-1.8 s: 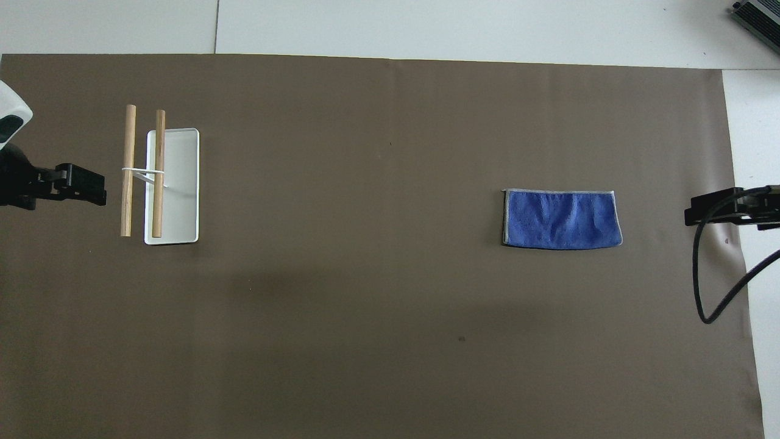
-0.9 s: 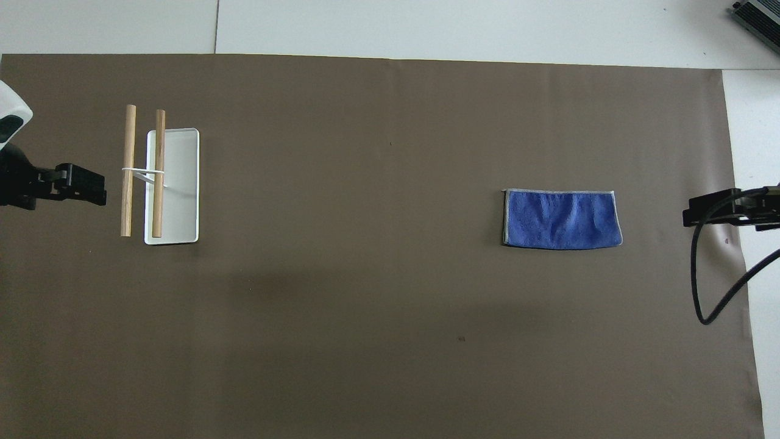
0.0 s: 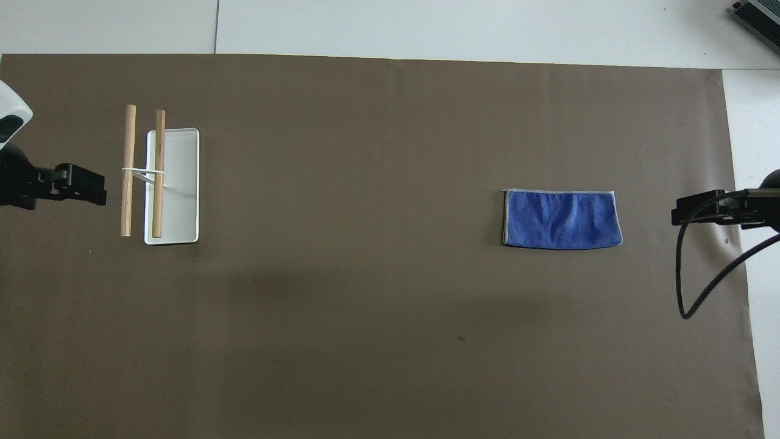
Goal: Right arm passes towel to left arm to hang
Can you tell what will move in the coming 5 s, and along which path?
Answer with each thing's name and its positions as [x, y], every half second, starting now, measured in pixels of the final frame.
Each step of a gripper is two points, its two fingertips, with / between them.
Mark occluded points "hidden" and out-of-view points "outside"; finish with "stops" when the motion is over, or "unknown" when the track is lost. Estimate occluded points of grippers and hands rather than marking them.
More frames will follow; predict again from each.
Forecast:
blue towel: [562, 220] [562, 220] [562, 220] [562, 220] [564, 217] [560, 207] [544, 183] [476, 155] [395, 148] [349, 144] [307, 145]
robot's right gripper: [743, 221]/[677, 218] [655, 204]/[602, 204] [608, 213]/[563, 213] [598, 224]/[557, 225] [585, 223]/[565, 223] [573, 212]/[571, 212] [554, 188]/[551, 188] [487, 156]/[485, 155] [393, 141]/[392, 139] [369, 132]/[369, 129] [333, 132]/[334, 129]

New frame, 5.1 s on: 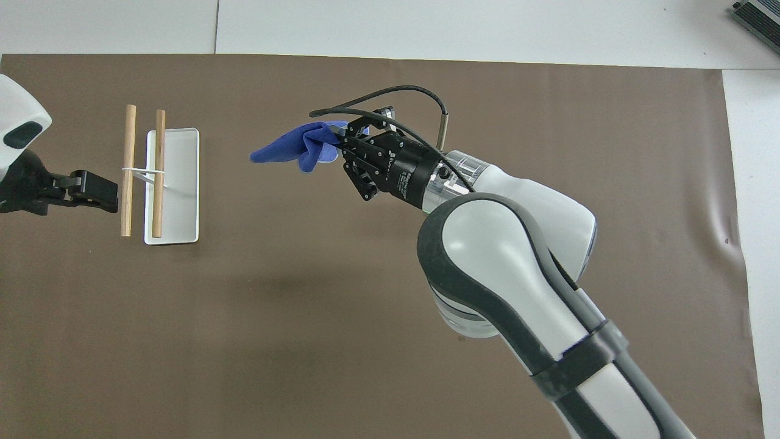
blue towel: [301, 145] [290, 148] [286, 149] [276, 158] [267, 164] [256, 170] [249, 174] [253, 171] [258, 172] [245, 177] [202, 171]
robot's left gripper: [105, 199]/[38, 201] [128, 186]/[64, 208] [131, 153]/[85, 200] [153, 132]/[138, 190] [171, 132]/[173, 192] [192, 125]/[200, 185] [211, 137]/[217, 180] [217, 149]/[219, 161] [218, 154]/[218, 155] [211, 149]/[211, 150] [176, 139]/[176, 140]
robot's right gripper: [325, 134]/[326, 131] [311, 137]/[311, 134] [309, 137]/[309, 134] [298, 146]/[298, 143] [288, 153]/[289, 150] [273, 160]/[273, 158] [269, 164]/[269, 161] [269, 164]/[269, 161] [274, 165]/[275, 156] [342, 165]/[330, 126] [439, 139]/[412, 115]

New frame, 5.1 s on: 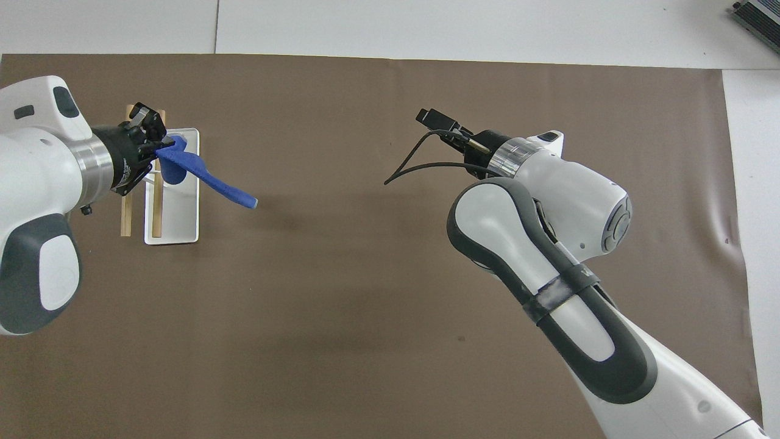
blue towel: [195, 169] [148, 175] [140, 197] [133, 195] [128, 155] [142, 146] [156, 144] [168, 148] [167, 152] [157, 151] [139, 140]
robot's left gripper: [169, 138]/[169, 139] [114, 143]/[114, 144] [91, 167]/[90, 168] [81, 166]/[81, 167] [71, 124]/[71, 125] [92, 109]/[92, 110] [108, 104]/[108, 105] [129, 108]/[129, 109] [130, 111]/[130, 112] [112, 112]/[112, 113] [82, 92]/[81, 93]
robot's right gripper: [448, 137]/[419, 115] [543, 123]/[501, 125] [622, 112]/[572, 126] [704, 130]/[642, 141] [739, 199]/[674, 187] [748, 207]/[684, 194] [760, 227]/[694, 214] [765, 229]/[699, 217] [771, 219]/[703, 210] stops

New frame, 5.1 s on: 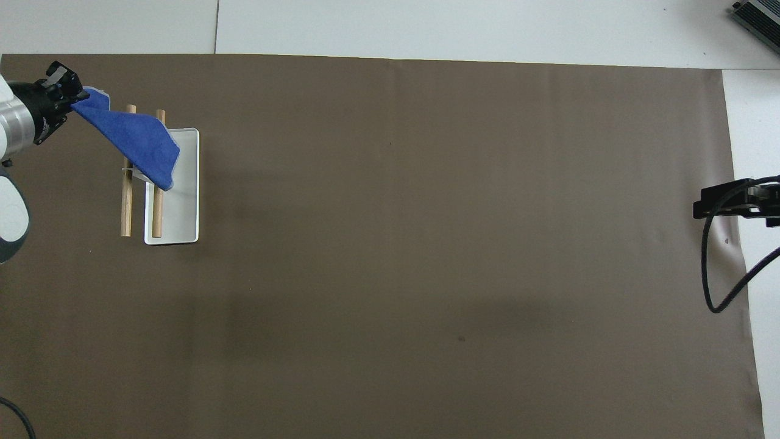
blue towel: [136, 138] [134, 139] [138, 146] [144, 164] [150, 183] stops
robot's left gripper: [79, 89]/[79, 90] [70, 90]/[70, 91] [71, 107]/[71, 108] [81, 130]/[71, 140] [85, 147]/[64, 160] [88, 158]/[67, 171] [99, 171]/[78, 183] [84, 155]/[63, 169] [68, 151]/[44, 165] [62, 174]/[33, 184] [65, 196]/[32, 202]

